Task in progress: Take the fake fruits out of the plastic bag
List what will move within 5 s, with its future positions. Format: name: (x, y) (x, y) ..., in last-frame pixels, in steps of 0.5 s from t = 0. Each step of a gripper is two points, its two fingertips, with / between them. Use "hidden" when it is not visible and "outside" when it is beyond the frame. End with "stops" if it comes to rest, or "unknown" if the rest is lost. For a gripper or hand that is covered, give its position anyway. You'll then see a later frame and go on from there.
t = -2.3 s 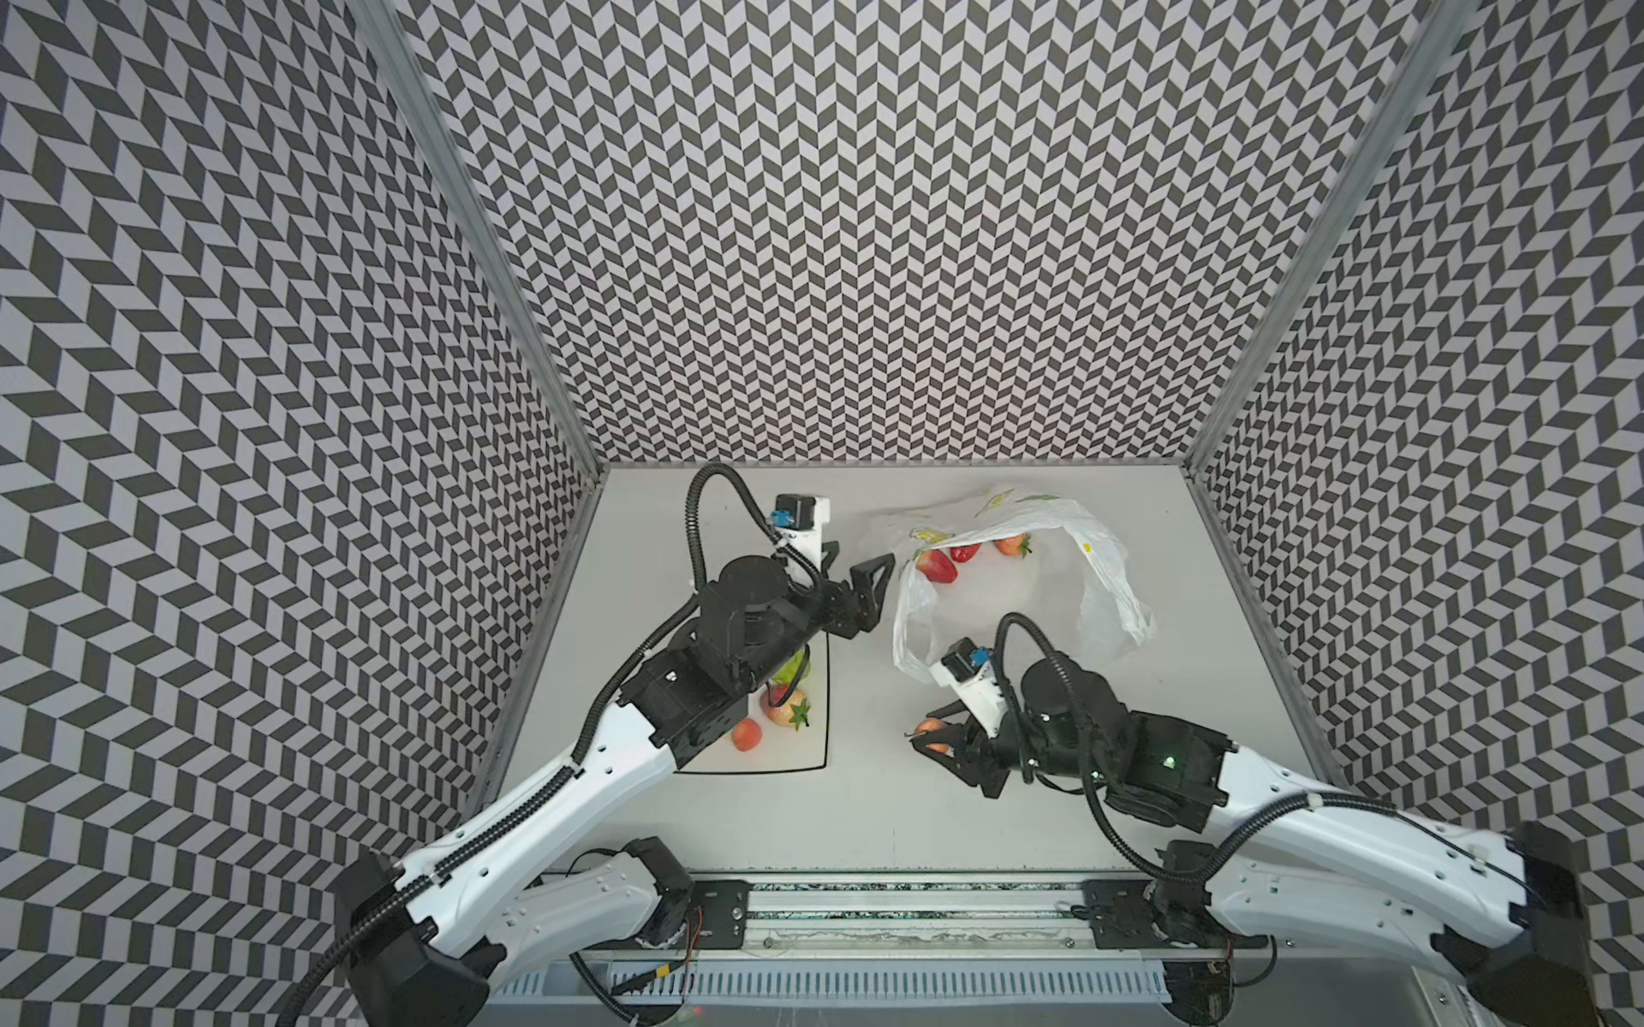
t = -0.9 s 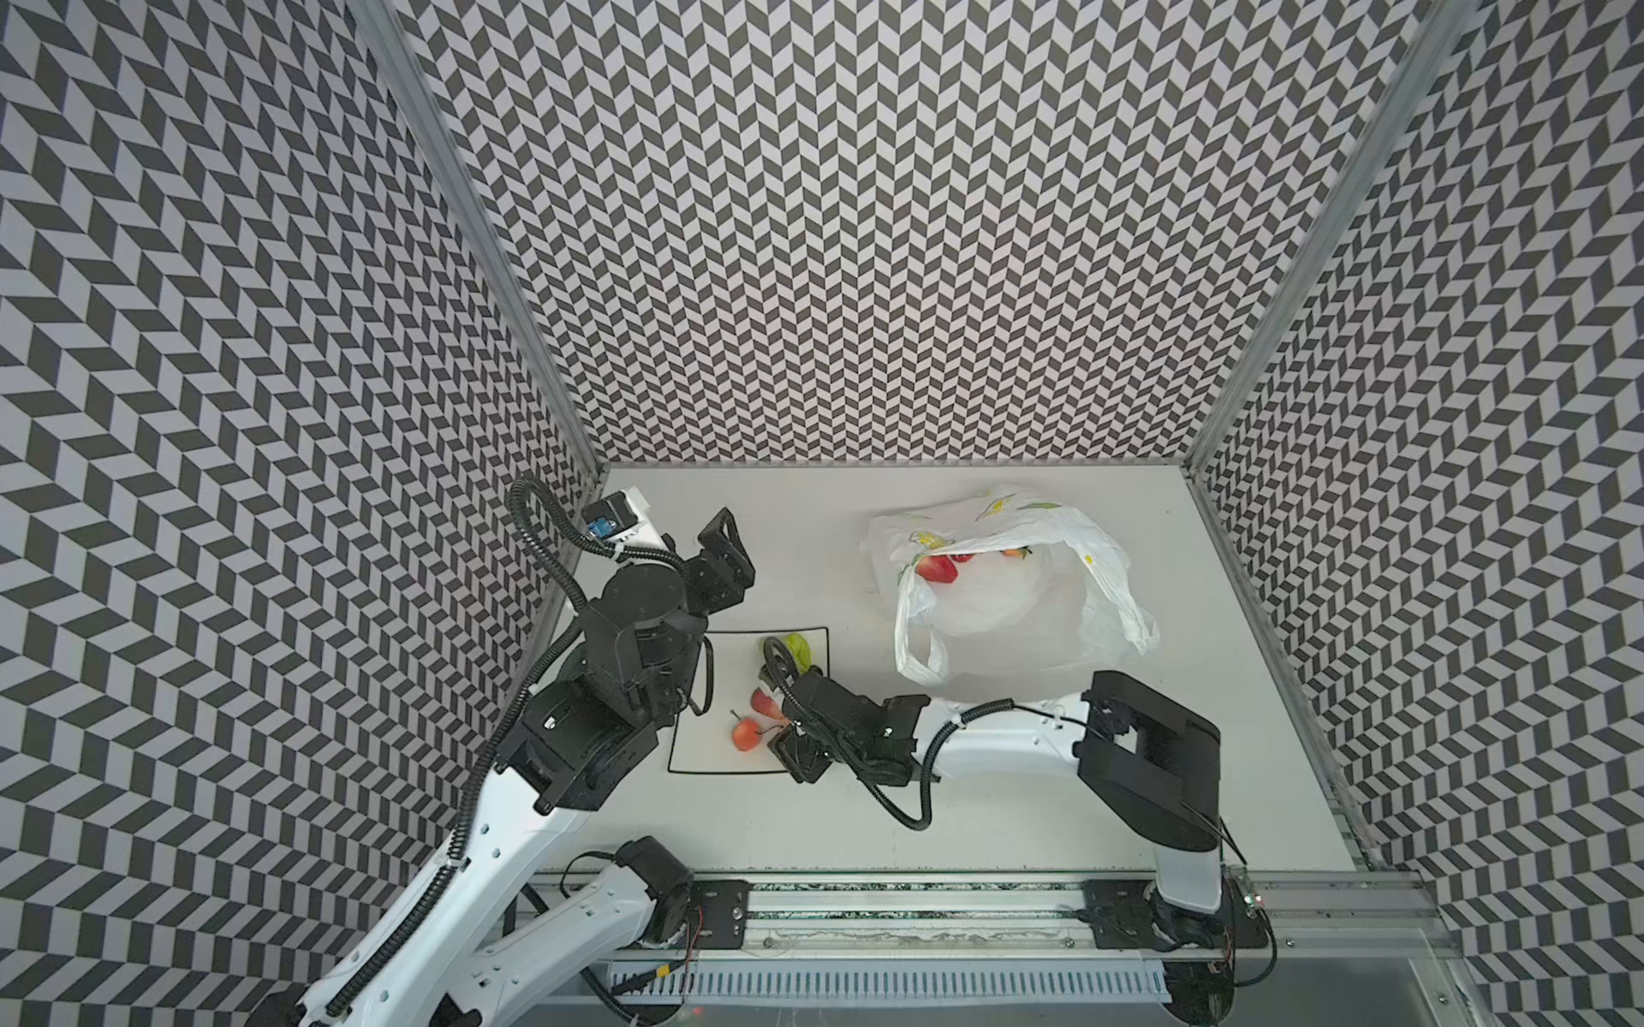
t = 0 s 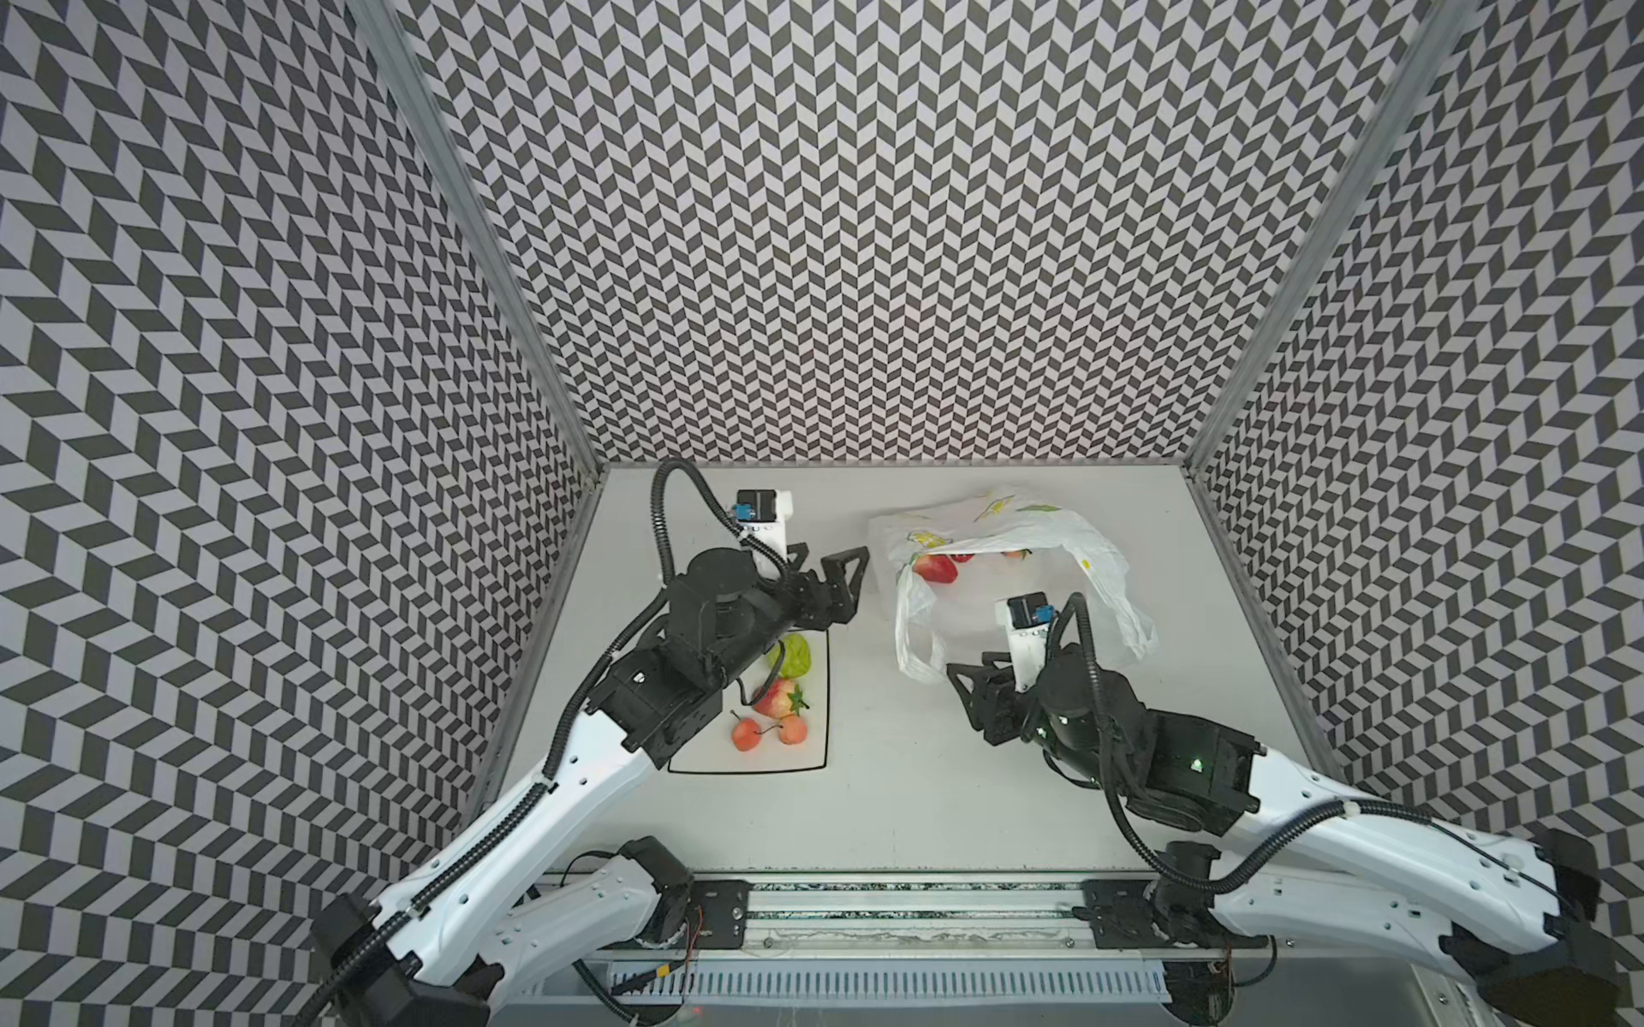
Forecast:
white plastic bag with lemon print: (1012, 583) (1012, 583) (997, 573) (987, 560) (982, 547) (1035, 534) (1069, 583) (1053, 608) (1036, 603) (1022, 591) (1028, 583)
red-orange strawberry: (1012, 544) hidden hidden hidden hidden hidden (1033, 606) hidden hidden hidden hidden
red and yellow strawberry: (963, 552) (963, 552) (963, 552) hidden hidden hidden hidden (994, 655) (990, 651) hidden (991, 614)
deep red strawberry: (938, 565) (938, 565) (938, 565) (932, 565) hidden hidden (1012, 616) (1000, 639) (995, 642) (994, 625) (996, 603)
left gripper: (868, 549)/(853, 601) (938, 601)/(925, 647) (917, 611)/(912, 642) (921, 616)/(915, 641) (931, 616)/(923, 640) (986, 588)/(978, 604) (985, 617)/(975, 630) (969, 678)/(961, 686) (970, 693)/(962, 700) (973, 687)/(965, 695) (963, 672)/(956, 685)
right gripper: (948, 670)/(976, 665) (948, 616)/(966, 603) (943, 588)/(961, 570) (932, 559)/(955, 544) (939, 551)/(960, 529) (987, 551)/(1002, 530) (1026, 585)/(1047, 566) (1031, 597)/(1052, 577) (1024, 592)/(1042, 569) (1016, 580)/(1030, 557) (1011, 578)/(1031, 553)

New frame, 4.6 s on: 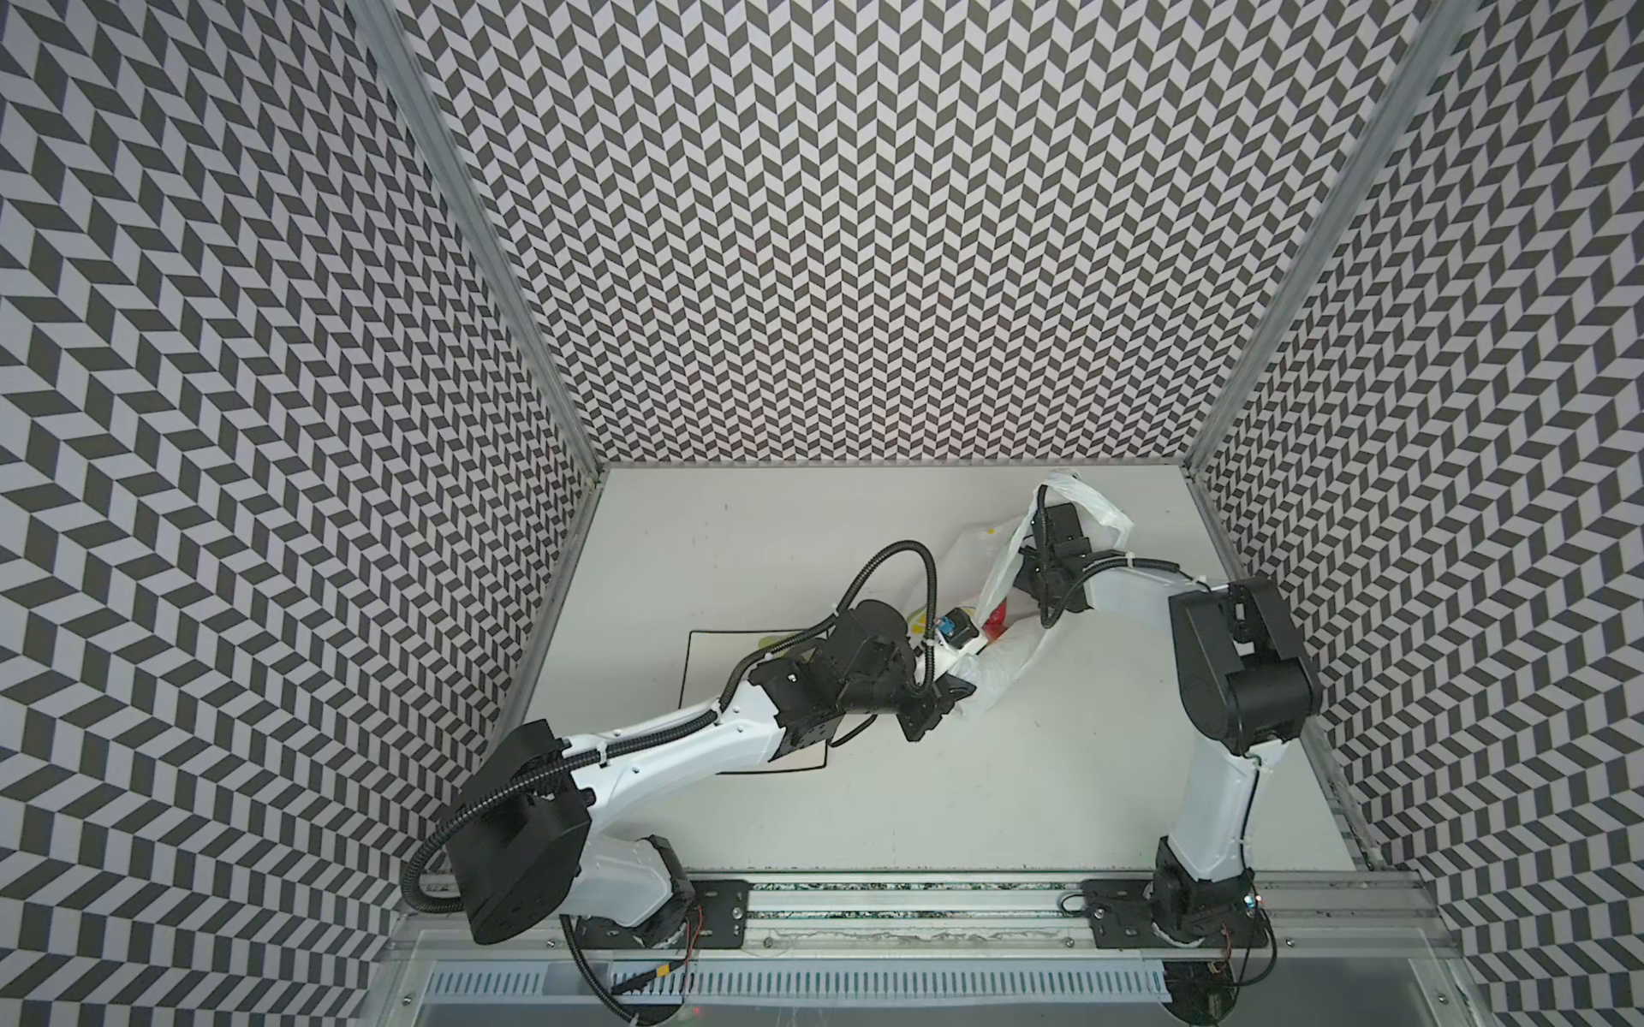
white plastic bag with lemon print: (1020, 588) (1030, 582) (1049, 580) (1058, 576) stops
red-orange strawberry: hidden hidden (1025, 611) (1027, 616) (1054, 607) (974, 593) (773, 665) (724, 679) stops
deep red strawberry: (994, 621) (996, 598) (1003, 587) (1011, 576) stops
left gripper: (974, 686)/(966, 693) (961, 668)/(953, 683) (962, 655)/(957, 668) (966, 643)/(958, 658) (971, 642)/(936, 691) (853, 544)/(837, 614) (689, 496)/(724, 562) (673, 507)/(712, 574) (676, 512)/(715, 580) (693, 507)/(727, 576) (757, 512)/(771, 576)
right gripper: (1015, 578)/(1027, 555) (1010, 578)/(1032, 552) (1007, 611)/(1024, 583) (1005, 612)/(1034, 595) (1026, 594)/(1062, 588) (938, 598)/(986, 573) (750, 688)/(784, 652) (704, 692)/(735, 663) (702, 696)/(733, 670) (729, 681)/(769, 646) (837, 649)/(881, 611)

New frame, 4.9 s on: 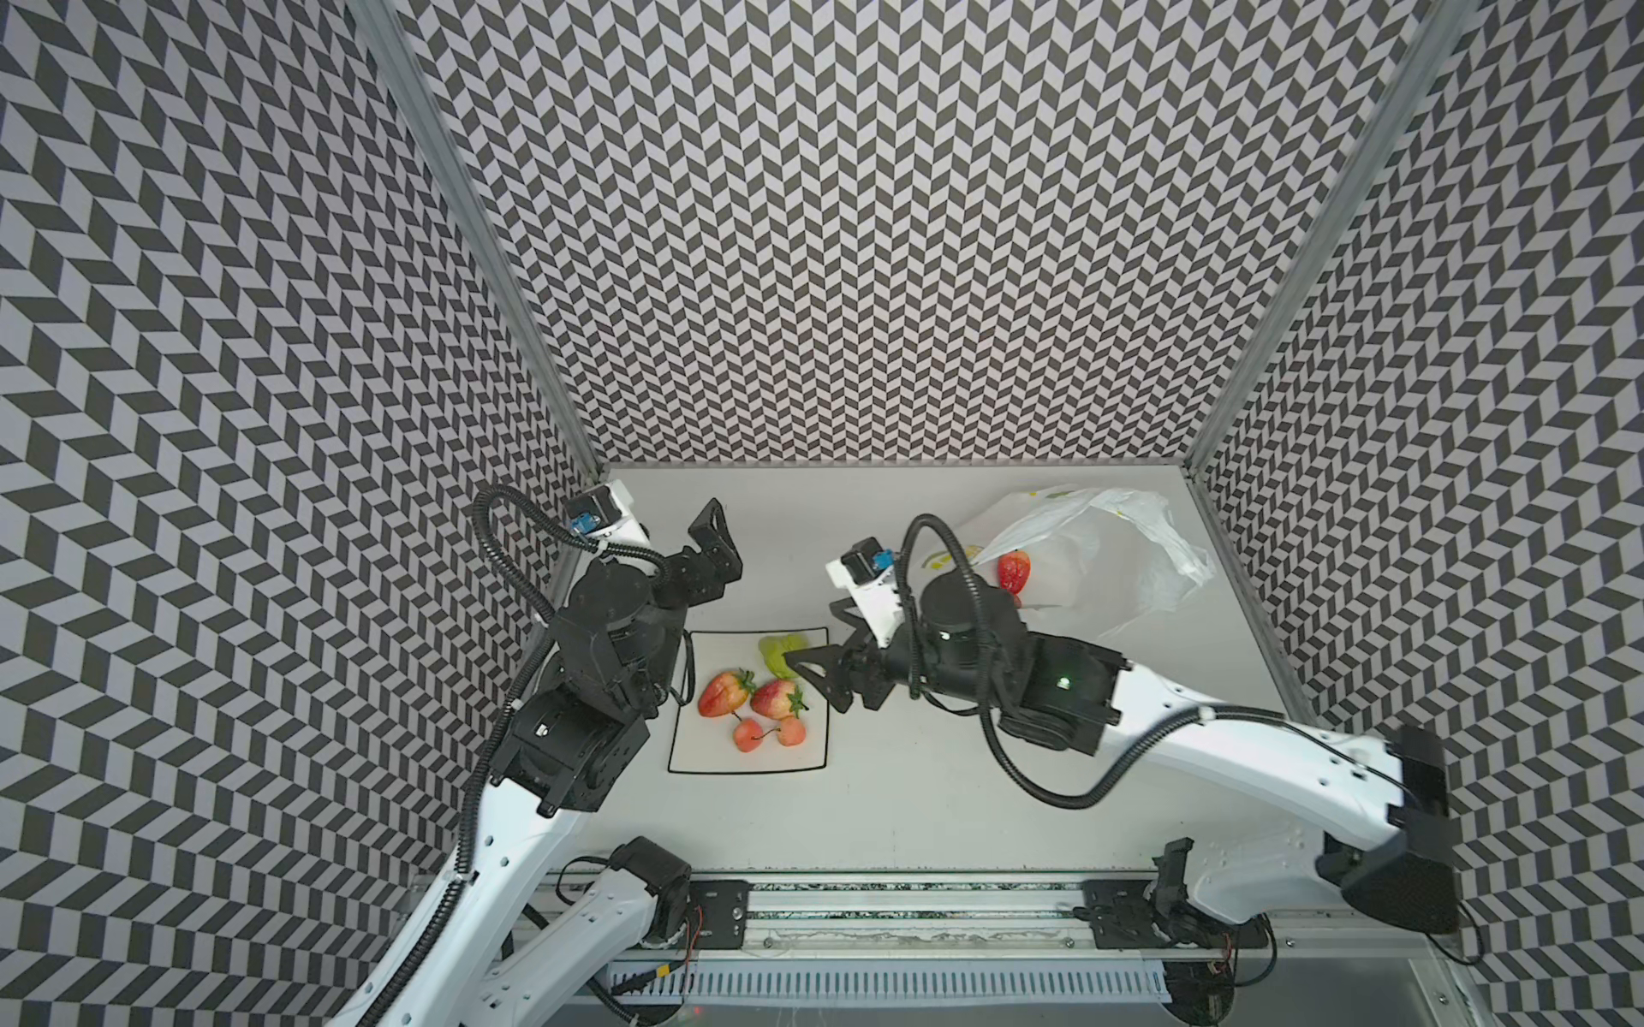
white plastic bag with lemon print: (1061, 567) (1061, 567) (1061, 567) (1061, 573) (1040, 598) (1027, 590) (1020, 587) (1011, 582) (1004, 581) (1019, 582) (1028, 579)
red and yellow strawberry: (1004, 596) (1004, 596) (1004, 596) (1003, 597) (994, 603) (975, 603) (970, 604) (969, 606) (972, 607) (985, 612) (1014, 618)
left gripper: (714, 501)/(740, 567) (873, 542)/(858, 601) (981, 603)/(955, 652) (983, 604)/(971, 637) (956, 632)/(948, 662) (956, 632)/(945, 665) (960, 632)/(947, 666) (963, 632)/(950, 668) (962, 632)/(950, 667) stops
right gripper: (784, 660)/(832, 611) (983, 619)/(1014, 611) (1017, 611)/(1033, 585) (999, 607)/(1018, 581) (999, 632)/(1020, 606) (988, 596)/(1011, 575) (978, 598)/(999, 577) (970, 603)/(986, 580) (966, 598)/(985, 581) (973, 599)/(996, 584) (1003, 603)/(1027, 590)

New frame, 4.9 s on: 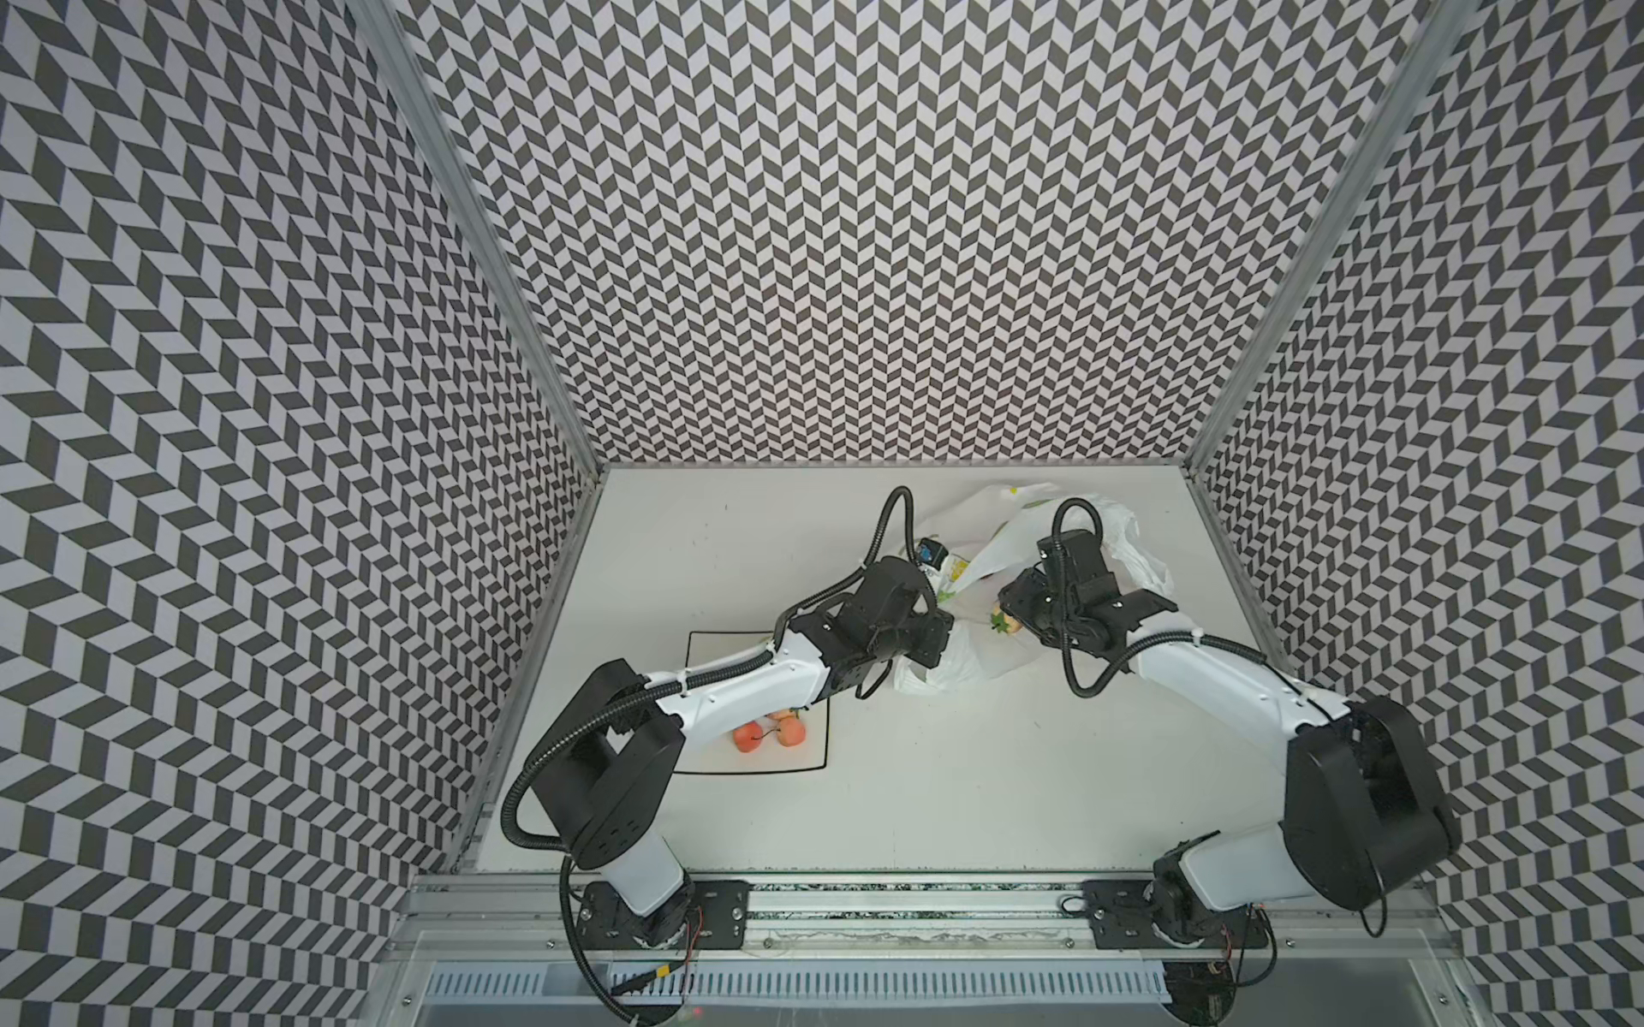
red and yellow strawberry: (1010, 616) (1042, 633) (1067, 626) (1001, 599) (833, 648) (708, 718) stops
left gripper: (950, 626)/(940, 660) (957, 620)/(947, 651) (970, 596)/(946, 643) (871, 521)/(859, 576) (708, 482)/(730, 541) (612, 476)/(655, 537) (598, 475)/(643, 537) (617, 470)/(657, 534) (707, 473)/(723, 537) (874, 529)/(858, 586) (979, 582)/(953, 631)
right gripper: (999, 601)/(1022, 588) (1031, 616)/(1059, 603) (1054, 606)/(1089, 598) (984, 589)/(1024, 573) (816, 646)/(852, 624) (697, 730)/(720, 701) (677, 749)/(699, 716) (695, 733)/(727, 702) (796, 690)/(842, 667) (950, 647)/(983, 633) (999, 621)/(1019, 604)

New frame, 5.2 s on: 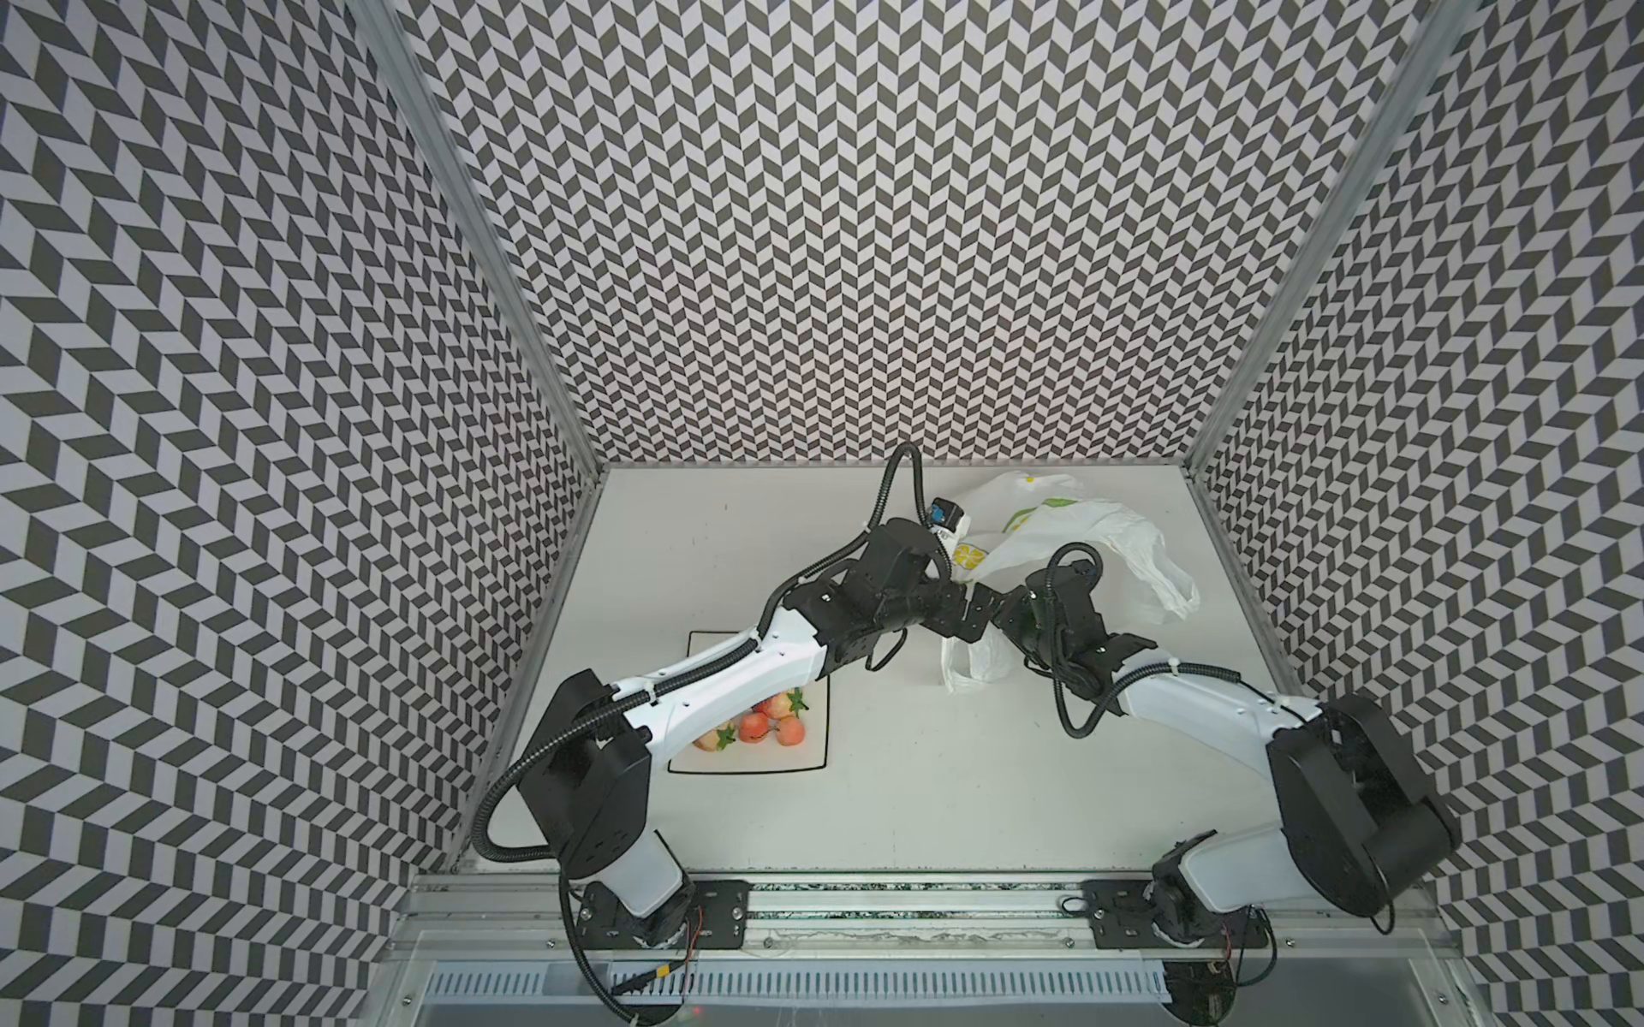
white plastic bag with lemon print: (1045, 570) (1052, 570) (1059, 569) (1069, 578) (1071, 616) (1049, 612) (1030, 605) (1022, 600) (1022, 590) (1028, 572) (1033, 554)
deep red strawberry: hidden hidden hidden hidden (1022, 616) (1013, 613) (1000, 613) (997, 618) (999, 623) (1018, 636) (1043, 651)
left gripper: (1002, 596)/(976, 639) (1010, 584)/(988, 620) (1009, 568)/(991, 597) (1016, 566)/(999, 591) (991, 598)/(981, 614) (982, 626)/(972, 642) (983, 627)/(973, 643) (980, 625)/(970, 641) (977, 616)/(966, 631) (983, 602)/(971, 618) (992, 588)/(979, 606)
right gripper: (994, 614)/(1015, 593) (997, 592)/(1018, 573) (1003, 582)/(1023, 561) (1016, 569)/(1037, 547) (1022, 583)/(1053, 565) (1021, 601)/(1042, 577) (998, 613)/(1015, 592) (986, 615)/(1005, 596) (980, 605)/(1007, 591) (999, 610)/(1030, 601) (1024, 619)/(1059, 615)

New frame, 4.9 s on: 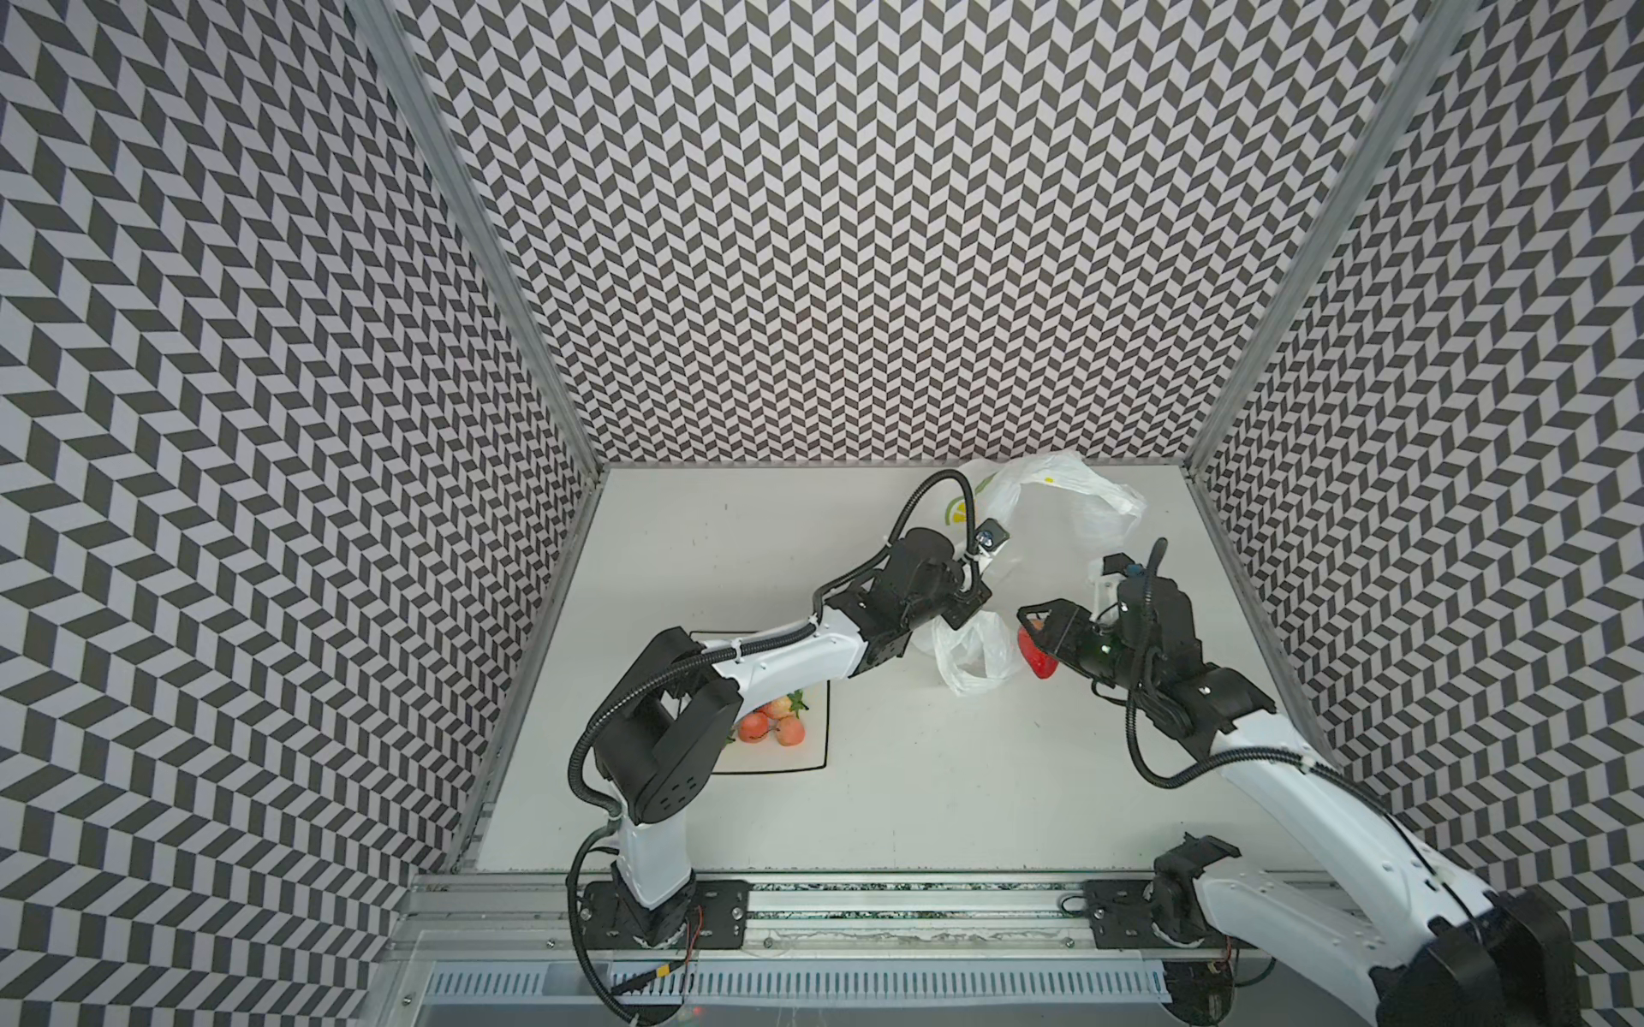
deep red strawberry: (1035, 647) (1063, 658) (1100, 626) (1083, 561) (989, 541) (849, 571) (735, 649) (701, 633) (709, 650) stops
left gripper: (989, 591)/(976, 608) (1001, 583)/(987, 602) (1035, 580)/(1003, 623) (989, 570)/(946, 630) (842, 534)/(828, 609) (686, 503)/(721, 565) (664, 513)/(705, 572) (644, 516)/(687, 577) stops
right gripper: (1017, 616)/(1051, 611) (1043, 624)/(1081, 624) (1079, 583)/(1122, 590) (1061, 519)/(1105, 525) (961, 507)/(1006, 504) (816, 549)/(858, 537) (708, 648)/(742, 628) (673, 619)/(706, 605) (676, 632)/(712, 616) (684, 606)/(732, 581) (701, 585)/(760, 552)

